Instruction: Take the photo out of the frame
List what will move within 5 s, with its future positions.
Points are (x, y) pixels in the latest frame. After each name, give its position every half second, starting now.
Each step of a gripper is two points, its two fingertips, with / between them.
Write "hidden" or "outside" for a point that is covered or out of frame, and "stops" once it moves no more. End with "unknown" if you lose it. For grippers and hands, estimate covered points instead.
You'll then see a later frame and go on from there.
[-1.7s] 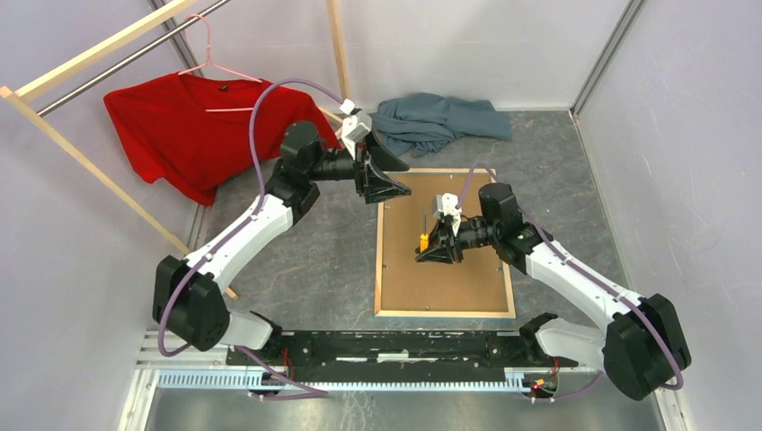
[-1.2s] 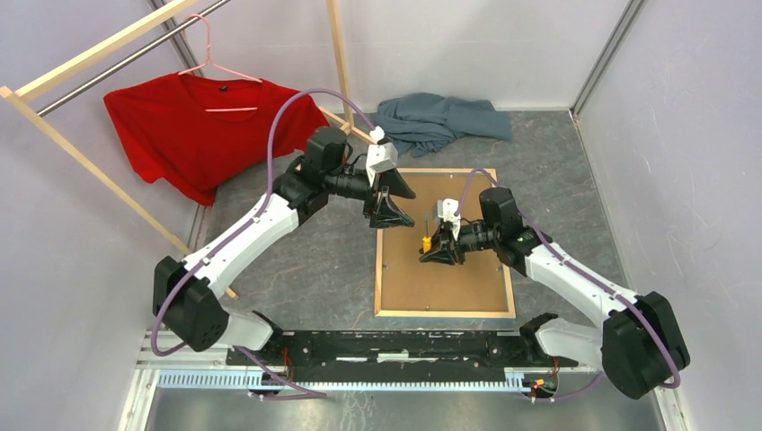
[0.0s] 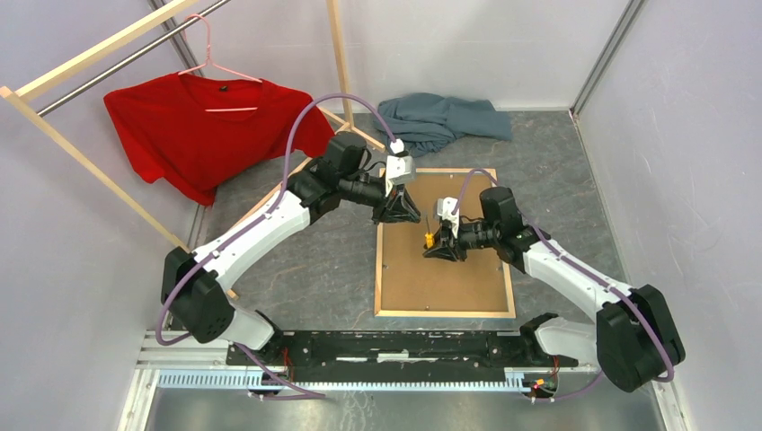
yellow-handled screwdriver: (429, 237) (429, 239) (428, 241) (427, 242) (427, 244) (427, 241) (433, 218) (442, 196) (444, 181) stops
robot's left gripper: (421, 216)/(420, 220) (421, 205)/(421, 223) (423, 219)/(423, 237) (425, 223)/(424, 237) (423, 227)/(423, 233) (421, 234)/(421, 234) (414, 201)/(414, 201) (415, 182)/(415, 182) (408, 173)/(408, 173) stops
robot's right gripper: (424, 253)/(424, 248) (426, 256)/(427, 252) (427, 257)/(428, 253) (428, 259)/(428, 254) (428, 260)/(428, 256) (429, 262)/(430, 245) (438, 236)/(445, 211) (435, 208)/(437, 186) (432, 183)/(433, 162) (427, 173)/(432, 158) (424, 184)/(427, 170)

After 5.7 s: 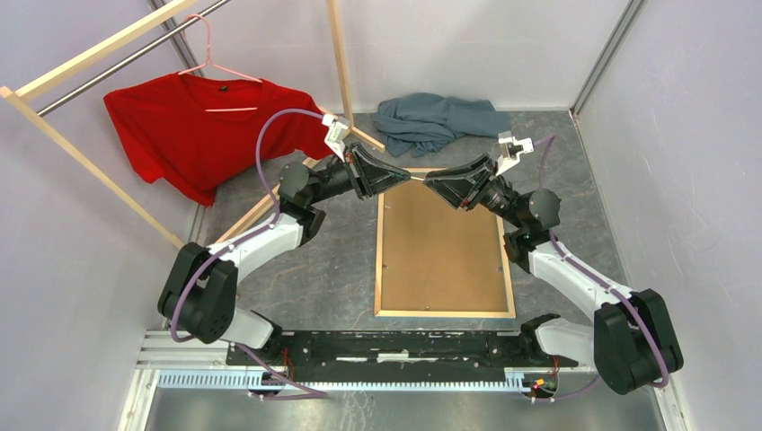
yellow-handled screwdriver: (443, 182) (441, 187) (442, 191) (456, 190) (485, 183) (502, 183) (504, 189) (506, 196) (508, 206) (504, 207) (497, 205)
robot's left gripper: (409, 173)/(409, 173) (409, 176)/(409, 176) (393, 157)/(398, 170) (359, 154)/(378, 176) (324, 218)/(344, 244) (314, 231)/(336, 256) (307, 226)/(331, 249) (305, 227)/(329, 249) (304, 225)/(329, 247) (318, 216)/(341, 239) (355, 192)/(378, 212)
robot's right gripper: (425, 180)/(427, 174) (425, 181)/(426, 179) (428, 183)/(429, 180) (450, 191)/(453, 188) (489, 180)/(493, 177) (503, 176)/(507, 174) (505, 179)/(510, 176) (506, 196)/(510, 194) (505, 206)/(508, 203) (497, 206)/(501, 203) (492, 204)/(496, 201)

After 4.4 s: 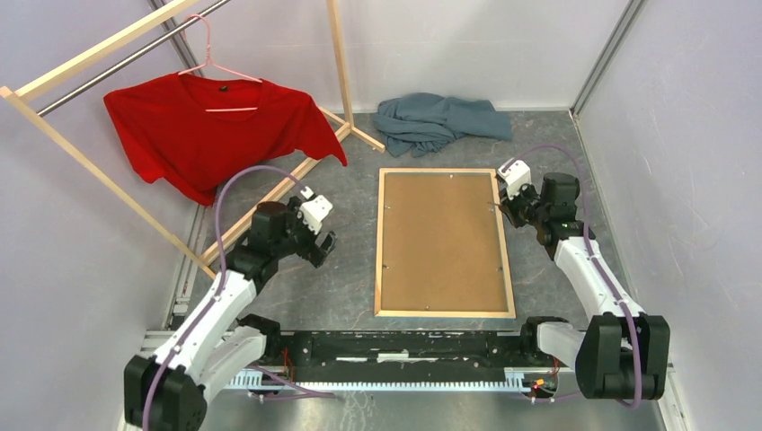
robot's left gripper: (310, 222)/(334, 245) (350, 200)/(372, 221) (370, 174)/(396, 187) (356, 181)/(380, 185) (364, 184)/(384, 187) (375, 189)/(389, 190) stops

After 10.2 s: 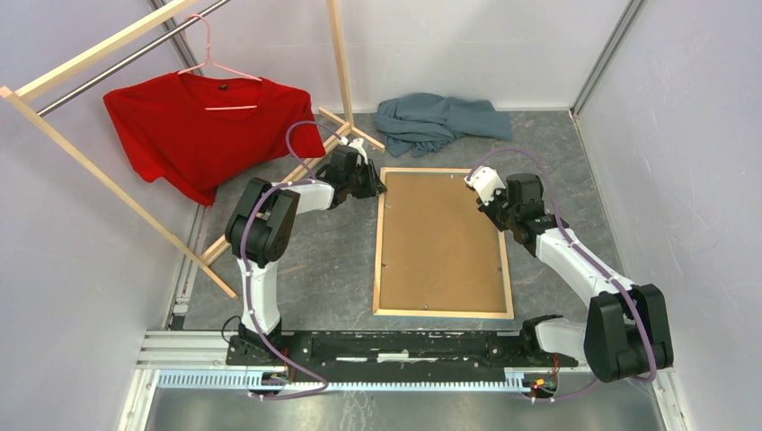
robot's right gripper: (492, 212)/(495, 209) (492, 212)/(495, 209) (494, 213)/(498, 210) (499, 231)/(502, 227) (502, 242)/(504, 238) (506, 266)/(507, 261) stops

